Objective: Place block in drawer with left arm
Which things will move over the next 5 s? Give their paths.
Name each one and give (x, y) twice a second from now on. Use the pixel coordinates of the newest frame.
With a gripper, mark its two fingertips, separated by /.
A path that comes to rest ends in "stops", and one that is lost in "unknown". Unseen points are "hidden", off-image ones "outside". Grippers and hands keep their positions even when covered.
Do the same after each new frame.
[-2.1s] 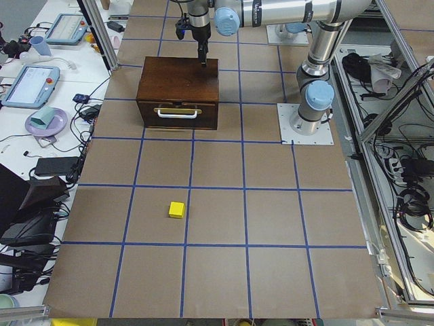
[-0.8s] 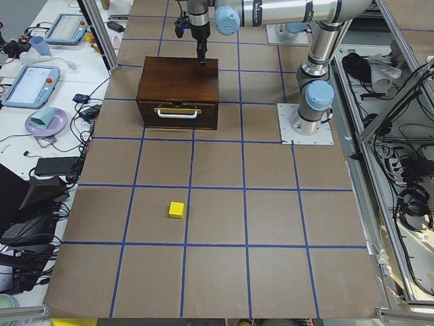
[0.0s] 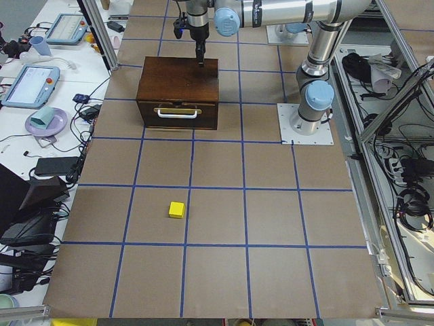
robot's left gripper: (202, 68)/(204, 54) (198, 70)/(199, 56) (191, 78)/(192, 63) (187, 93)/(186, 75) (186, 116)/(185, 96) (181, 137)/(182, 117) (177, 136)/(179, 117) (177, 133)/(180, 114) (178, 135)/(181, 116) stops

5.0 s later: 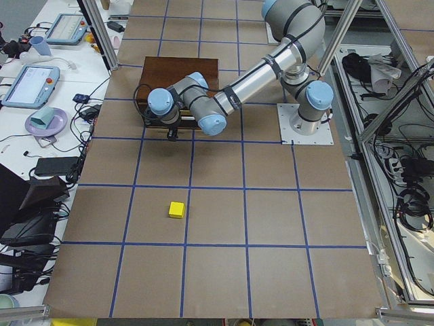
wooden drawer with white handle: (178, 101) (178, 102) (178, 103) (178, 105) (178, 107) (178, 108) (177, 110) (177, 111) (177, 112) (177, 114) (177, 116)
robot's left gripper: (176, 137)/(179, 118) (174, 138)/(178, 119) (173, 140)/(178, 121) (171, 142)/(175, 123) (168, 143)/(174, 125) (167, 145)/(173, 127) (165, 147)/(171, 128) (163, 148)/(170, 130) (162, 150)/(169, 132) (160, 152)/(168, 134) (160, 153)/(168, 135)

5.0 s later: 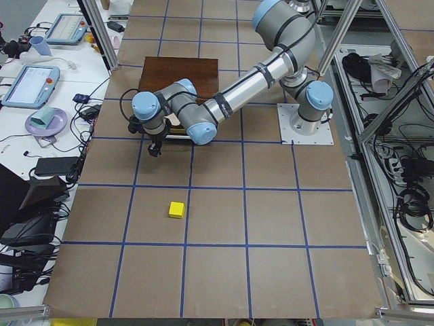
yellow block: (177, 210) (177, 210) (177, 210) (177, 210) (177, 210) (177, 210) (177, 210) (175, 207) (173, 202) (170, 181) (168, 143)
robot's left gripper: (160, 153)/(168, 135) (159, 156)/(167, 138) (158, 159)/(167, 140) (157, 173)/(165, 154) (165, 198)/(171, 177) (171, 213)/(176, 192) (174, 221)/(178, 200) (176, 219)/(178, 203) (174, 215)/(176, 203) (165, 188)/(169, 176) (165, 145)/(168, 133)

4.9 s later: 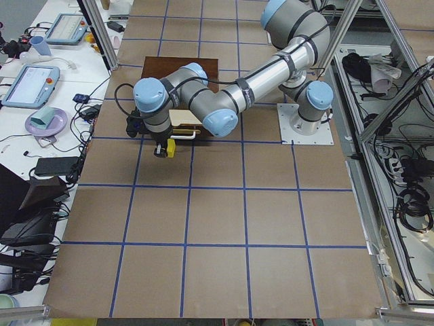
yellow block: (167, 147) (169, 132) (171, 117) (173, 112) (174, 115) (176, 116) (178, 117) stops
robot's left gripper: (165, 157)/(168, 145) (167, 125)/(169, 114) (168, 115)/(170, 103) (173, 121)/(174, 110) (173, 121)/(174, 110) (173, 122)/(174, 111) (172, 125)/(174, 106) (172, 127)/(175, 108) (172, 118)/(174, 100) (174, 102)/(176, 85) (179, 85)/(180, 70)

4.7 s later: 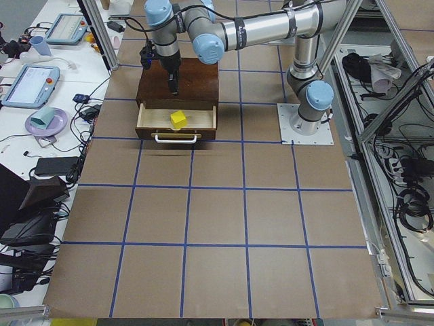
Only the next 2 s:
robot's left gripper: (177, 96)/(178, 80) (182, 79)/(183, 64) (192, 71)/(193, 57) (197, 62)/(199, 49) (199, 62)/(201, 49)

